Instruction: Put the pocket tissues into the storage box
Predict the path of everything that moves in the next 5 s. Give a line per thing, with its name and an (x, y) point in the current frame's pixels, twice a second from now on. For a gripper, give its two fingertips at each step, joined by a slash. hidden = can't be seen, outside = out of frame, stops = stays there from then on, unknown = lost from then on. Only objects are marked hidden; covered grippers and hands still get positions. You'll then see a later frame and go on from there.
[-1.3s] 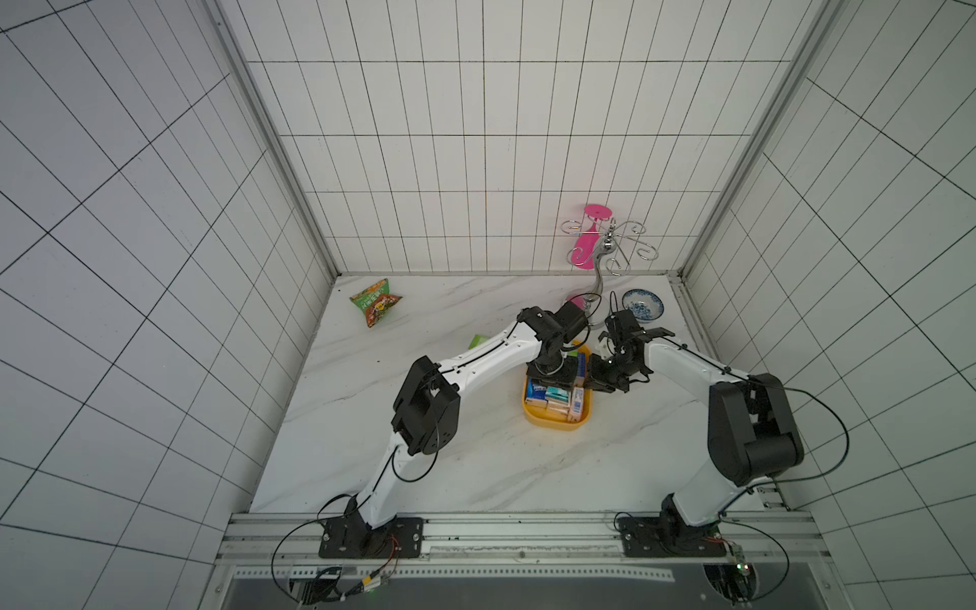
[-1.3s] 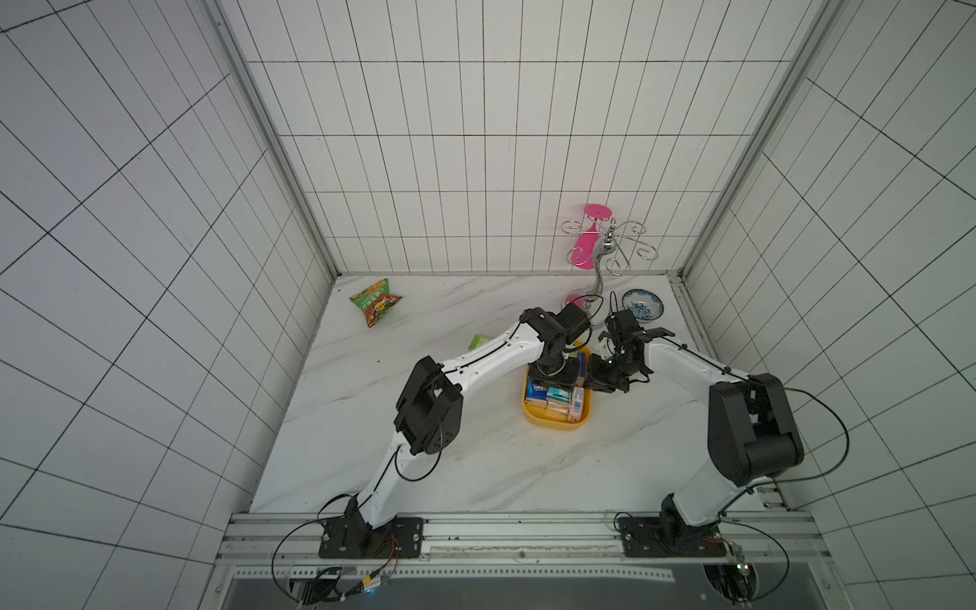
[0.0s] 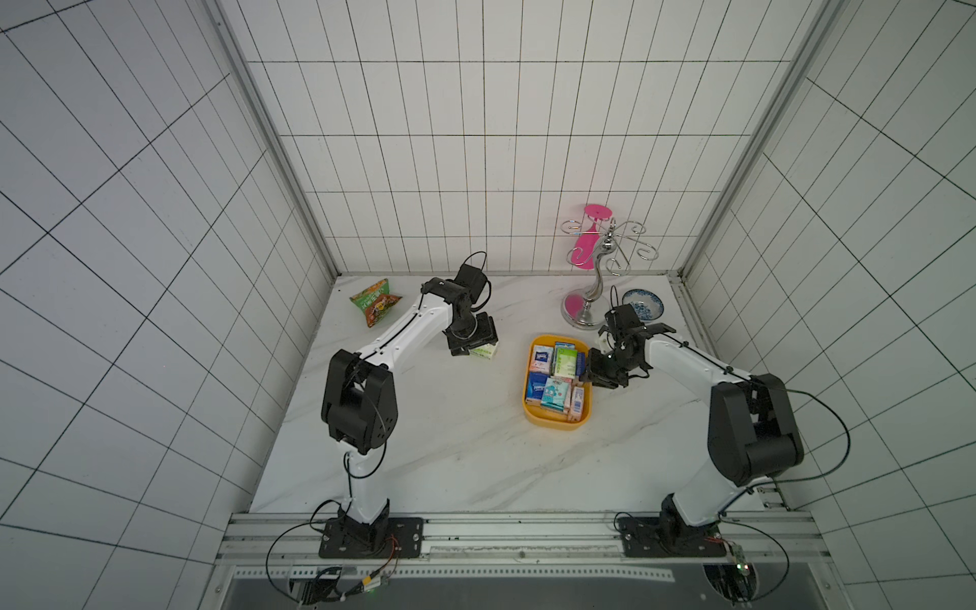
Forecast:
light green tissue pack: (483, 348) (483, 348) (485, 348) (486, 348) (488, 348) (504, 344) (524, 362) (537, 380) stops
robot's left gripper: (470, 352)/(495, 344) (466, 355)/(487, 338) (473, 356)/(486, 334) (475, 356)/(487, 335) (478, 352)/(487, 339) (491, 336)/(508, 328) (522, 359)/(542, 363) (531, 373)/(551, 377) (530, 368)/(565, 373) (447, 326)/(483, 320) (371, 345)/(406, 337)
robot's right gripper: (579, 379)/(589, 383) (576, 375)/(600, 384) (583, 369)/(610, 377) (585, 371)/(612, 379) (587, 372)/(613, 379) (588, 376)/(614, 383) (591, 378)/(617, 387) (597, 380)/(624, 390) (615, 379)/(645, 387) (639, 365)/(669, 371) (648, 348)/(682, 356)

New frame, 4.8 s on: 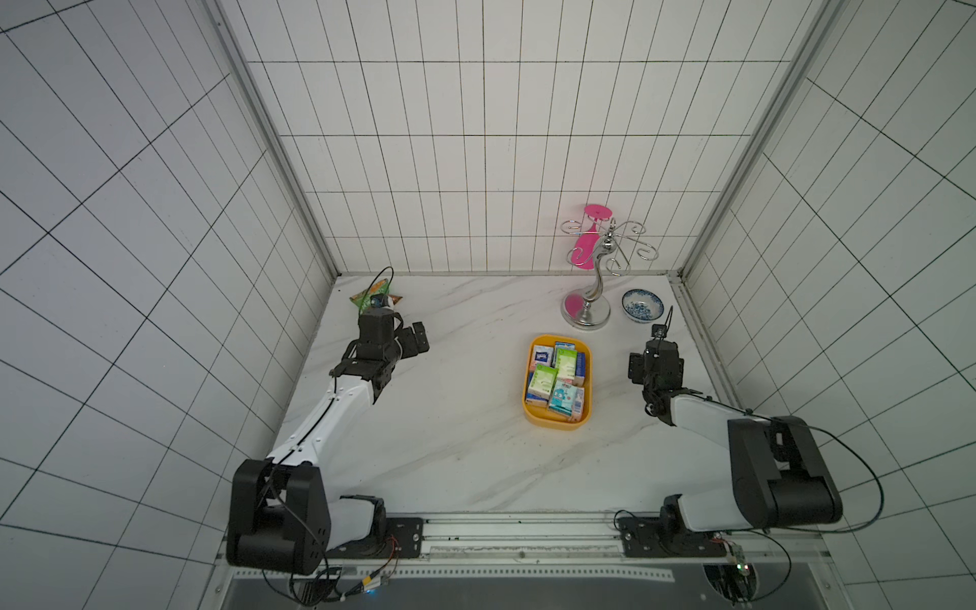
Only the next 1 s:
robot's left gripper: (387, 338)/(422, 329) (370, 350)/(404, 342) (368, 347)/(403, 340)

